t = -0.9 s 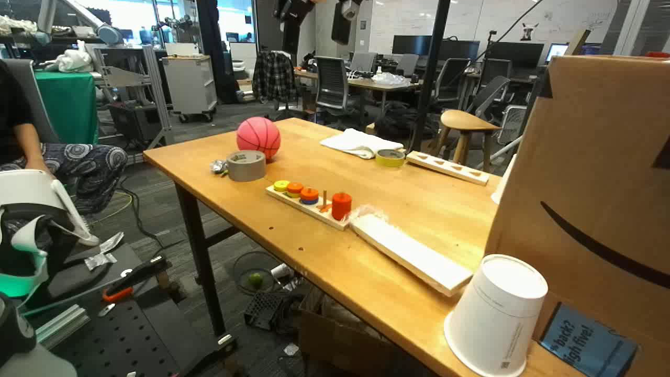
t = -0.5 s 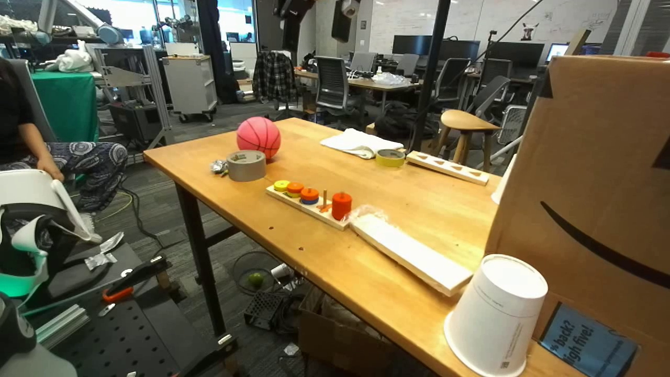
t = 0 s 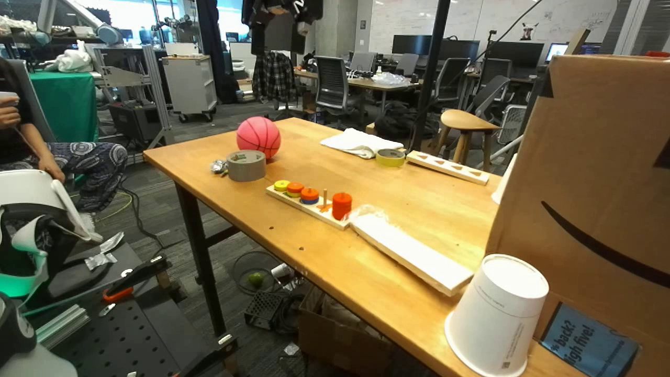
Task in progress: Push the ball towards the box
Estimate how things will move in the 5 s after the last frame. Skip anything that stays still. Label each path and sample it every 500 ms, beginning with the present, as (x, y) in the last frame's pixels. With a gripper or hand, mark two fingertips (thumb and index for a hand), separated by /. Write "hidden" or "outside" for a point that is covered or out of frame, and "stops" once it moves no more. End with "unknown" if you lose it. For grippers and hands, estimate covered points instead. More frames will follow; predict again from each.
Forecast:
pink basketball: (259, 138) (259, 138) (259, 138) (259, 138) (259, 138) (259, 138) (259, 139) (264, 141) (274, 145) (291, 150) (307, 154)
hand on the left: (18, 98)/(20, 109) (56, 119)/(57, 128) (76, 122)/(76, 131) (94, 129)/(91, 137) (113, 139)/(110, 147) (117, 150)/(113, 157) (94, 160)/(92, 168) (47, 152)/(44, 161) (26, 144)/(23, 153) (27, 134)/(27, 142) (29, 124)/(31, 132)
gripper: (297, 53)/(260, 56) (258, 67)/(226, 65) (224, 88)/(194, 84) (191, 90)/(162, 86) (193, 102)/(166, 97) (203, 108)/(178, 101) (222, 115)/(199, 108) (234, 133)/(215, 122) (286, 129)/(266, 122) (328, 88)/(302, 95) (248, 80)/(222, 81)

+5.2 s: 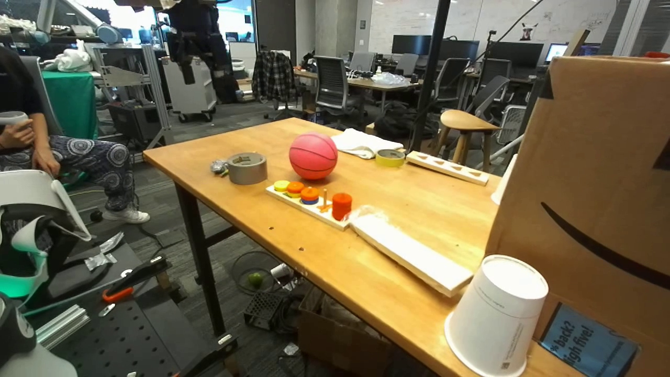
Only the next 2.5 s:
pink basketball: (313, 156) (291, 153) (292, 153) (298, 156) (304, 160) (346, 175)
hand on the left: (29, 120)/(32, 128) (57, 138)/(58, 147) (81, 157)/(79, 164) (67, 151)/(63, 160) (47, 143)/(42, 152) (35, 122)/(31, 132)
gripper: (219, 88)/(193, 84) (204, 108)/(175, 100) (226, 124)/(197, 115) (245, 139)/(220, 128) (277, 158)/(253, 147) (344, 114)/(310, 119)

